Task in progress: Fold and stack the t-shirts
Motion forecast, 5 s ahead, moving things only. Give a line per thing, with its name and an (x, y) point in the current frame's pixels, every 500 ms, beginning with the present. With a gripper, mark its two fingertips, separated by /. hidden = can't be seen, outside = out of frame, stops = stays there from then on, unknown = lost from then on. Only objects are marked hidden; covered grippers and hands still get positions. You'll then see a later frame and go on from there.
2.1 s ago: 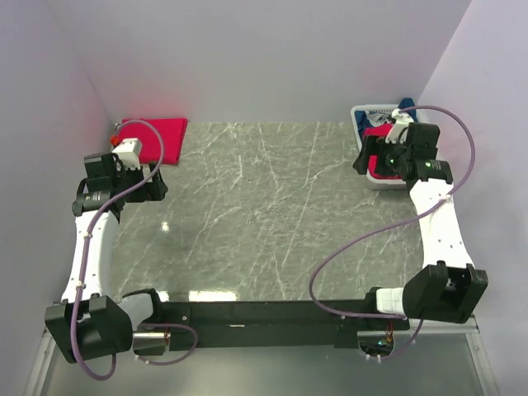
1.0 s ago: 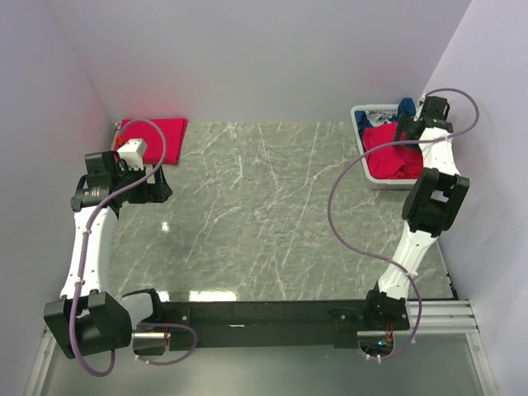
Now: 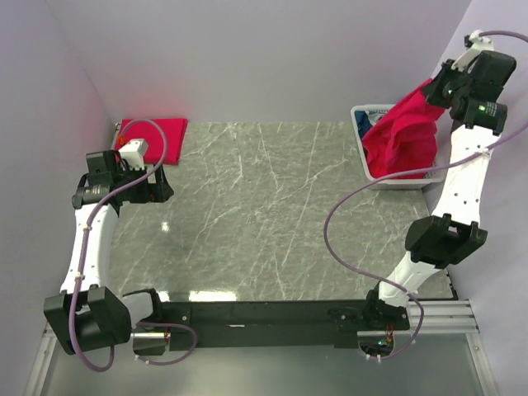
red t-shirt: (403, 136) (365, 111) (305, 146) (256, 210) (256, 210) (256, 210) (256, 210) (256, 210) (264, 217) (276, 226) (294, 226)
robot's left gripper: (146, 191)/(172, 192) (148, 183)/(173, 181) (150, 176)/(174, 175) (193, 203)/(211, 218) (221, 226)/(232, 245) (229, 254)/(230, 263) (231, 213)/(238, 228) (194, 196)/(208, 206) (208, 229)/(209, 230) (210, 260)/(210, 260) (240, 270)/(240, 270)
robot's right gripper: (424, 89)/(424, 89) (405, 20)/(405, 20) (317, 69)/(327, 62) (301, 181)/(315, 174) (299, 198)/(312, 194) (306, 184)/(317, 182) (318, 159)/(332, 157) (319, 182)/(331, 181) (325, 183)/(325, 183) (331, 157)/(331, 157) (322, 144)/(322, 144)

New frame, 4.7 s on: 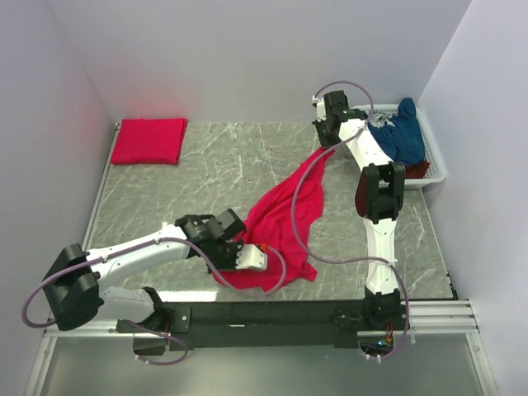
red t-shirt: (282, 229) (305, 223) (317, 230) (318, 233) (306, 226) (289, 224) (270, 232) (264, 234) (262, 233) (261, 217) (249, 216)
robot's left gripper: (226, 269)/(226, 269) (269, 264)/(269, 264) (253, 205)/(259, 215) (270, 221)/(279, 225) (283, 237)/(283, 237) (239, 181)/(239, 181) (209, 243)/(213, 259) (239, 217)/(243, 229) (236, 214)/(242, 231) (217, 208)/(217, 208) (155, 224)/(155, 224)
robot's right gripper: (324, 148)/(324, 148) (340, 139)/(340, 139) (351, 149)/(351, 149) (349, 150)/(349, 150) (350, 152)/(350, 152) (344, 151)/(344, 151) (347, 178)/(347, 178) (346, 183)/(346, 183) (346, 186)/(346, 186) (353, 184)/(353, 184) (360, 181)/(360, 181)

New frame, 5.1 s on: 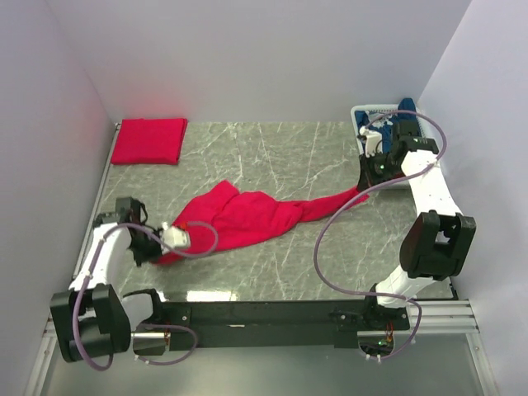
red t-shirt: (243, 219) (234, 225) (233, 226) (231, 225) (226, 219) (224, 207) (222, 212) (221, 213) (221, 213) (221, 206) (227, 161)
robot's left gripper: (156, 259)/(156, 259) (167, 183)/(173, 192) (210, 185)/(219, 191) (223, 189)/(227, 191) (202, 157)/(202, 157) (182, 161)/(182, 161) (173, 172)/(173, 172) (175, 175)/(175, 175) (176, 176)/(176, 176) (171, 165)/(171, 165) (148, 110)/(148, 110)
robot's right gripper: (358, 190)/(358, 190) (351, 198)/(351, 198) (351, 198)/(351, 198) (350, 198)/(350, 198) (352, 187)/(352, 187) (318, 161)/(318, 161) (266, 196)/(269, 193) (283, 200)/(290, 196) (269, 208)/(277, 202) (284, 191)/(284, 191) (349, 91)/(349, 91)

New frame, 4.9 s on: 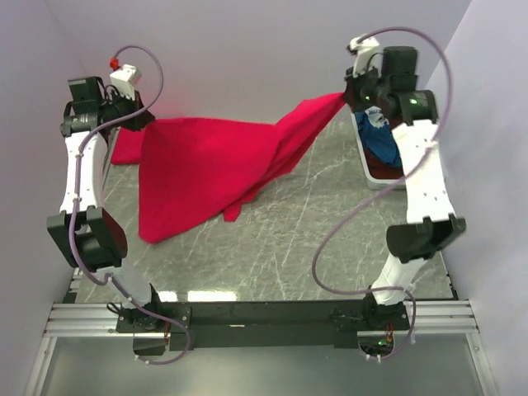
red t-shirt: (219, 165) (284, 132) (293, 193) (265, 242) (259, 248) (256, 228) (256, 223) (255, 228) (254, 238) (252, 242) (252, 244)
robot's left gripper: (153, 116)/(153, 116) (96, 96)/(96, 96) (63, 108)/(63, 108) (132, 162)/(132, 162) (169, 179)/(169, 179) (165, 156)/(165, 156) (159, 162)/(159, 162) (154, 176)/(154, 176) (154, 202)/(154, 202) (154, 204)/(154, 204) (152, 198)/(152, 198)
robot's right gripper: (343, 97)/(343, 97) (428, 77)/(428, 77) outside (371, 92)/(371, 92) (319, 141)/(319, 141) (319, 118)/(319, 118) (321, 129)/(321, 129) (326, 146)/(326, 146) (321, 192)/(321, 192) (324, 189)/(324, 189) (318, 227)/(318, 227)

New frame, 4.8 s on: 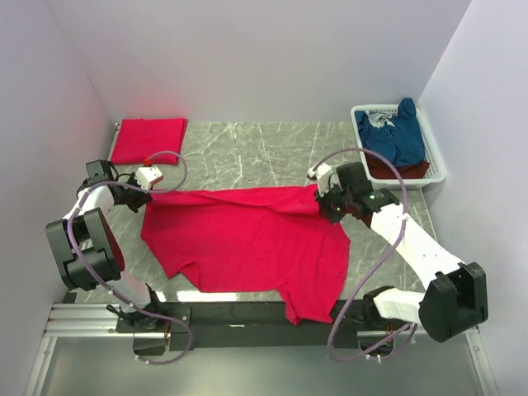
robot's left gripper: (152, 198)/(152, 198) (151, 198)/(151, 198) (151, 208)/(151, 208) (141, 206)/(144, 216) (139, 197)/(148, 201) (141, 199)/(149, 199) (145, 201)/(151, 200) (146, 201)/(152, 200) (150, 199)/(153, 198) stops
robot's right gripper: (320, 214)/(320, 214) (315, 231)/(315, 231) (318, 236)/(318, 236) (320, 235)/(330, 224) (324, 214)/(337, 213) (323, 205)/(334, 206) (322, 204)/(329, 205) (321, 203)/(329, 205) (321, 204)/(329, 206) (325, 207)/(334, 209) (328, 206)/(328, 206)

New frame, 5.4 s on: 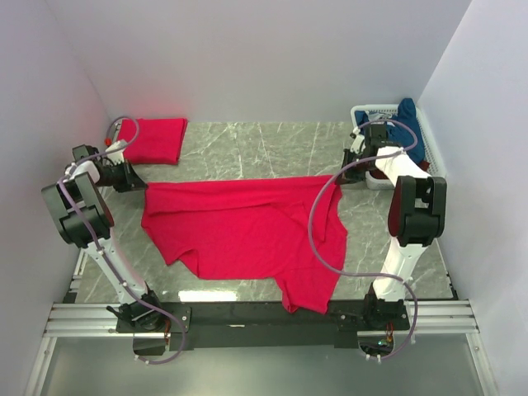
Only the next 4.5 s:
robot's left gripper: (147, 186)/(147, 186) (150, 180)/(150, 180) (136, 184)/(143, 186) (166, 246)/(172, 254) (166, 250)/(166, 250) (143, 263)/(145, 273) (139, 212)/(145, 220) (148, 233)/(153, 237) (145, 223)/(153, 229) (148, 213)/(158, 220)
robot's right gripper: (337, 183)/(337, 183) (337, 179)/(337, 179) (331, 173)/(340, 175) (326, 215)/(334, 216) (331, 216)/(339, 216) (334, 218)/(343, 217) (327, 219)/(335, 218) (324, 221)/(329, 220) (311, 197)/(320, 195) (296, 198)/(306, 195)

